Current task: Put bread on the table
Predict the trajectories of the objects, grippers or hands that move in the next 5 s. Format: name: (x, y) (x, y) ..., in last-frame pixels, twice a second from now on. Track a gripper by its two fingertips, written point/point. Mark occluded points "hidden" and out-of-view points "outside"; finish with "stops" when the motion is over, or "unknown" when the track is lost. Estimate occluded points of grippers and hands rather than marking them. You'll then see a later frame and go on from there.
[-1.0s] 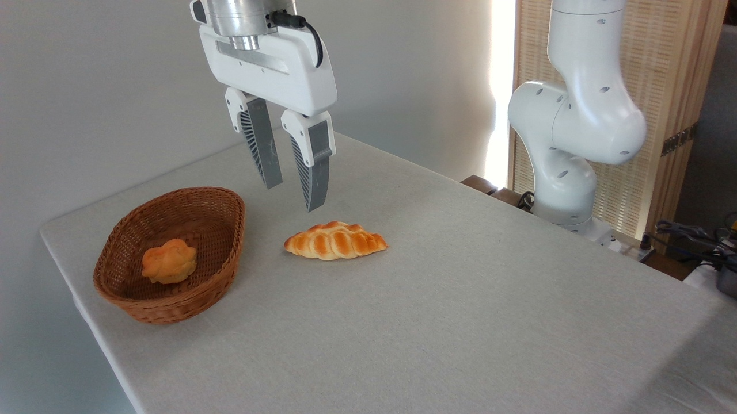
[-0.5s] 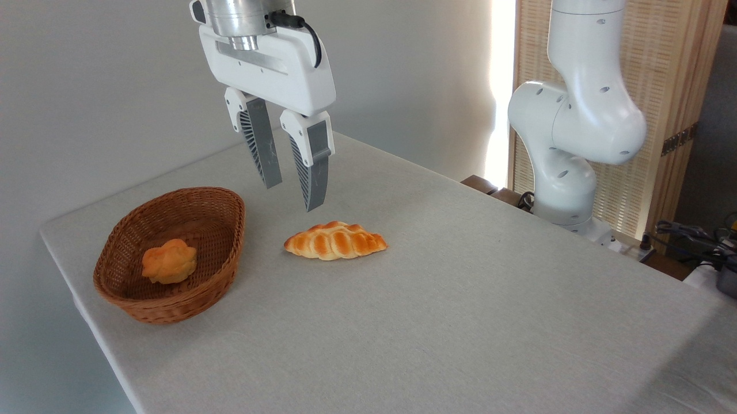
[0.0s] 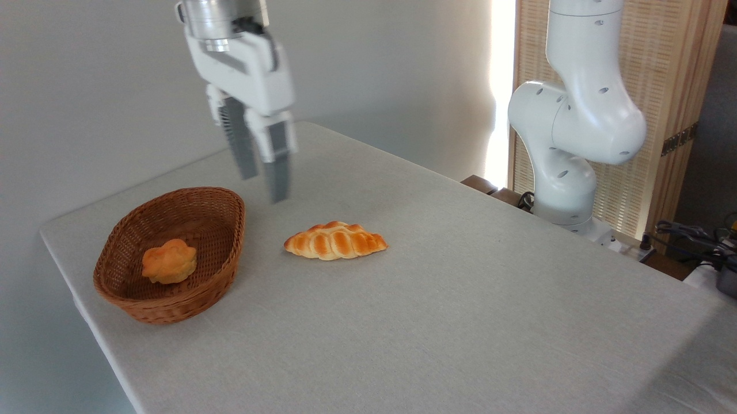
round orange bread bun: (169, 261) (169, 261) (169, 261) (169, 261) (169, 261) (169, 261) (169, 261) (169, 262) (168, 260) (167, 244) (202, 225)
robot gripper: (280, 201)/(249, 177) (190, 215)/(174, 185) (177, 242)/(167, 212) (170, 261)/(166, 230) (173, 268)/(170, 237) (174, 271)/(172, 241) (172, 275)/(170, 245) (171, 272)/(170, 249) (169, 266)/(169, 250) (167, 246)/(166, 232) (203, 226)/(200, 213)

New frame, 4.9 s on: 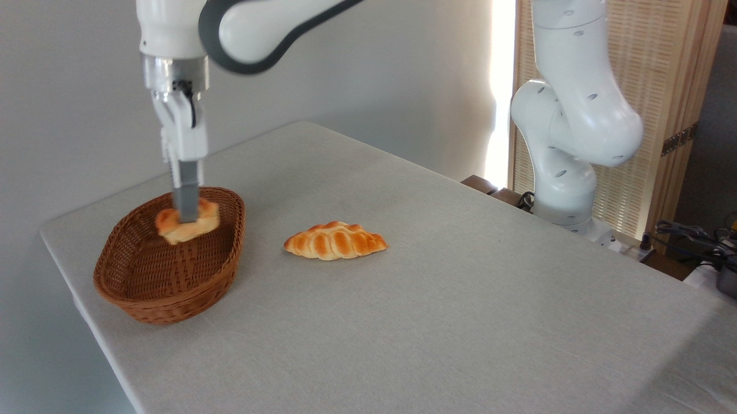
round orange bread bun: (188, 221) (260, 244) (308, 263) (318, 276) stops
robot gripper: (189, 221)/(185, 208) (259, 247)/(257, 233) (299, 270)/(299, 248) (297, 281)/(298, 250) (280, 241)/(266, 209) (299, 217)/(265, 184) (303, 209)/(266, 177) (303, 203)/(267, 172) (307, 202)/(271, 172) (310, 204)/(274, 175) (313, 205)/(276, 178)

